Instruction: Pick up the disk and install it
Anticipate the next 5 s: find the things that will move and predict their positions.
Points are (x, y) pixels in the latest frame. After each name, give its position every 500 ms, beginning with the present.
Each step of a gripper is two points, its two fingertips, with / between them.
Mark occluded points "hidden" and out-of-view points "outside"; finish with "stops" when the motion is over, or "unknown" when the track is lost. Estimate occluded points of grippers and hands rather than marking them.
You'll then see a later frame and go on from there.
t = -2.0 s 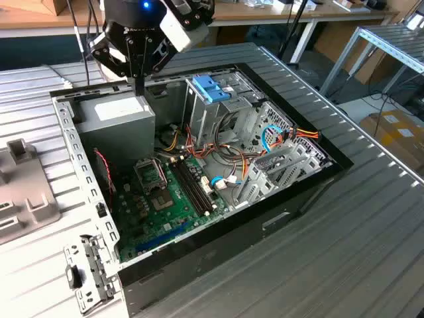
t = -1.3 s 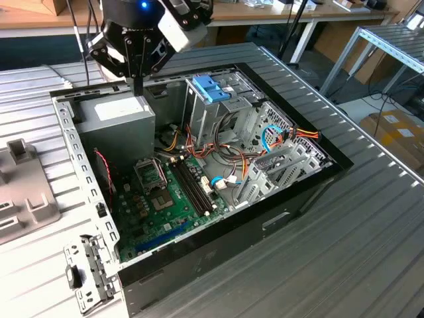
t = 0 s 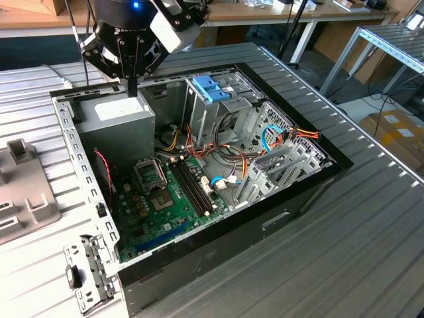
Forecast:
gripper: (137, 99)/(136, 99) (135, 99)/(134, 99) (133, 99)/(132, 100) (130, 100)/(130, 100) (127, 101)/(127, 101) (124, 101)/(124, 102) (121, 102)/(121, 102) (119, 103)/(119, 103) (116, 103)/(116, 103) (113, 104)/(113, 104) (109, 105)/(108, 105)

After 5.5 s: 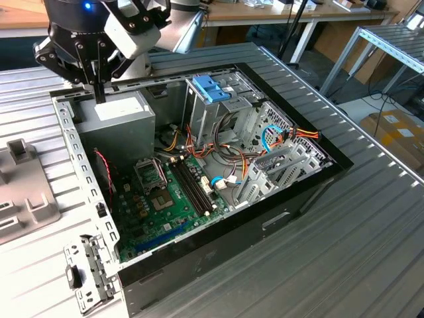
gripper: (106, 106)/(106, 106) (102, 107)/(102, 107) (100, 107)/(99, 107) (96, 108)/(96, 108) (94, 109)/(93, 109) (91, 109)/(91, 109) (89, 110)/(88, 110) (86, 110)/(86, 111) (84, 111)/(83, 111) (82, 111)/(82, 111) (76, 113)/(76, 113)

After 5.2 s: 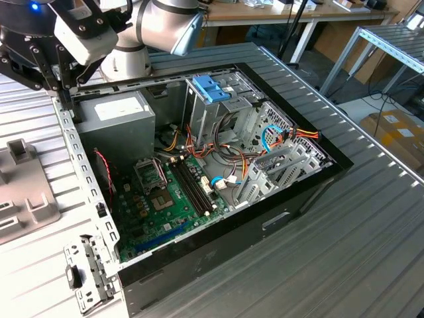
gripper: (75, 113)/(74, 113) (72, 114)/(72, 114) (69, 114)/(69, 115) (66, 115)/(66, 115) (64, 116)/(63, 116) (61, 116)/(61, 116) (58, 117)/(57, 117) (55, 118)/(54, 118) (52, 118)/(51, 119) (48, 120)/(47, 120) (44, 120)/(44, 120)

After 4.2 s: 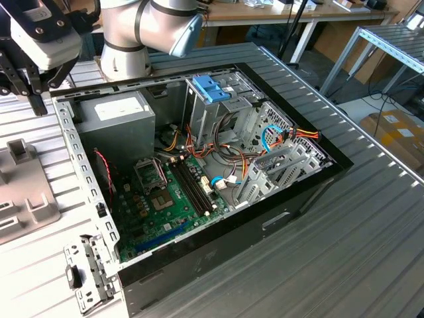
gripper: (50, 119)/(49, 119) (47, 120)/(46, 120) (43, 121)/(43, 121) (41, 121)/(41, 121) (39, 121)/(39, 122) (37, 122)/(36, 122) (34, 123)/(33, 123) (30, 124)/(30, 124) (28, 124)/(27, 124) (23, 126)/(22, 126) (18, 127)/(18, 127)

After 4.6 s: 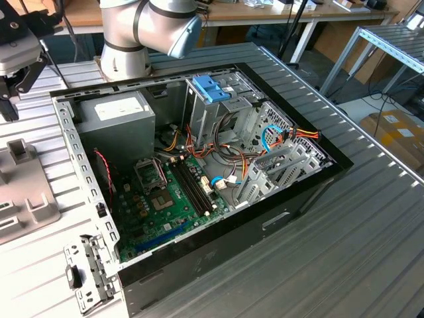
gripper: (22, 126)/(21, 126) (17, 127)/(17, 127) (11, 128)/(10, 128) (4, 130)/(3, 130) outside outside outside outside outside outside outside

